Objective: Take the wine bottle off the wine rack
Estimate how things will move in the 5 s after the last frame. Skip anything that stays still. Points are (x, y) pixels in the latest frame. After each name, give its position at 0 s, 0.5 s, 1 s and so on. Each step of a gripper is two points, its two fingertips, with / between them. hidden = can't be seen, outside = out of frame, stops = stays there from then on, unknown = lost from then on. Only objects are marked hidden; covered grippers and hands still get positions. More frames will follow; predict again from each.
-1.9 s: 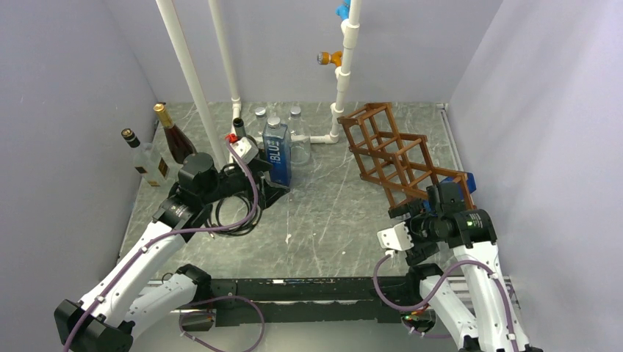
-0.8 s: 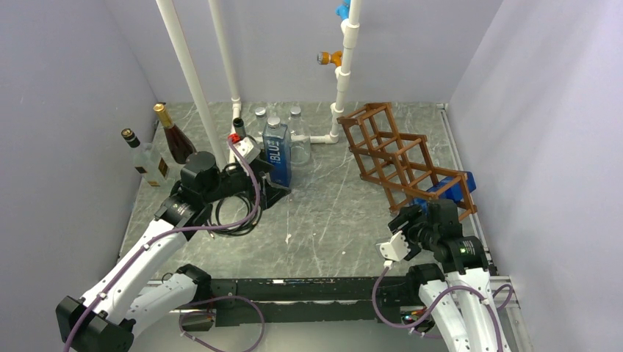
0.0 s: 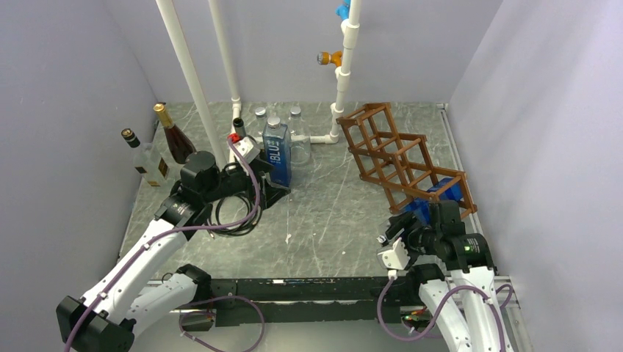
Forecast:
blue square glass bottle: (424, 209) (420, 212) (417, 214) (416, 215) (416, 215) (416, 215) (416, 215) (416, 215) (415, 215) (411, 217) (401, 220)
robot's left gripper: (274, 168)/(290, 189) (285, 174)/(296, 197) (317, 210)/(321, 244) (345, 223)/(353, 254) (365, 227)/(373, 247) (366, 227)/(373, 248) (371, 229)/(377, 246) (372, 232)/(376, 243) (371, 232)/(375, 243) (366, 233)/(370, 243) (356, 234)/(361, 245)
robot's right gripper: (398, 239)/(390, 221) (389, 239)/(382, 220) (384, 240)/(378, 220) (383, 240)/(378, 220) (383, 240)/(378, 220) (383, 240)/(378, 220) (383, 240)/(378, 220) (383, 240)/(377, 220) (383, 241)/(377, 220) (385, 248)/(377, 219) (390, 243)/(385, 213)

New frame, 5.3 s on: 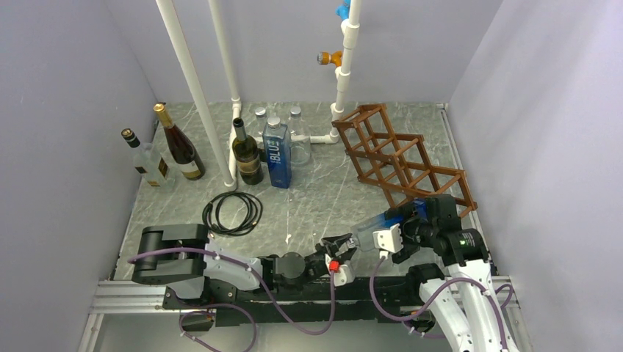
blue square glass bottle: (395, 222) (391, 222) (386, 224) (379, 224) (370, 226) (365, 226) (363, 227) stops
robot's left gripper: (352, 235)/(356, 246) (348, 235)/(352, 245) (342, 234)/(347, 246) (338, 232)/(342, 244) (335, 228)/(340, 241) (333, 223)/(338, 235) (327, 211)/(337, 226) (317, 213)/(337, 240) (312, 214)/(331, 232) (329, 206)/(352, 217) (342, 196)/(365, 201)
robot's right gripper: (394, 238)/(389, 211) (391, 233)/(387, 212) (384, 234)/(380, 213) (379, 234)/(374, 212) (372, 237)/(368, 214) (365, 237)/(362, 214) (358, 238)/(357, 216) (356, 238)/(358, 217) (354, 234)/(357, 215) stops

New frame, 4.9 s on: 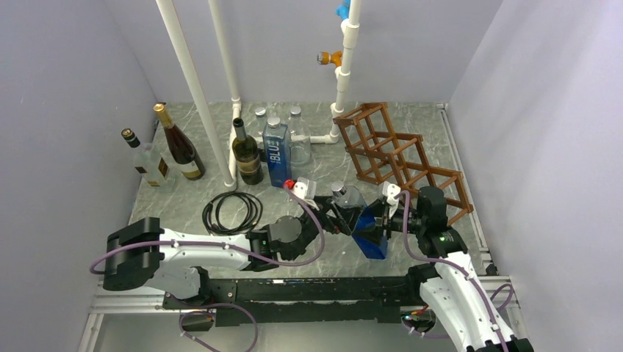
blue square glass bottle: (361, 222) (362, 222) (362, 217) (335, 206) (297, 190) (279, 188) (275, 188) stops
robot's left gripper: (339, 197)/(363, 205) (348, 202)/(370, 202) (349, 198)/(368, 201) (332, 190)/(350, 201) (293, 170)/(310, 181) (275, 168)/(292, 178) (270, 167)/(287, 175) (268, 168)/(285, 177) (268, 168)/(288, 179) (266, 161)/(291, 175) (261, 151)/(286, 172)
robot's right gripper: (352, 231)/(357, 213) (352, 230)/(357, 212) (353, 229)/(359, 208) (353, 237)/(357, 206) (357, 230)/(364, 199) (363, 214)/(376, 186) (374, 196)/(391, 172) (378, 197)/(397, 174) stops

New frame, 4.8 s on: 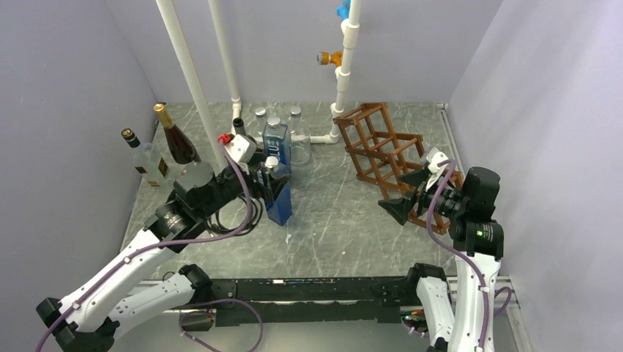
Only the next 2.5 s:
robot's left gripper: (266, 155)/(290, 174) (243, 156)/(269, 178) (206, 173)/(237, 190) (198, 184)/(230, 198) stops
robot's right gripper: (379, 200)/(398, 177) (383, 190)/(405, 172) (388, 183)/(412, 168) (396, 175)/(423, 167) (401, 172)/(429, 167) (402, 171)/(431, 167)

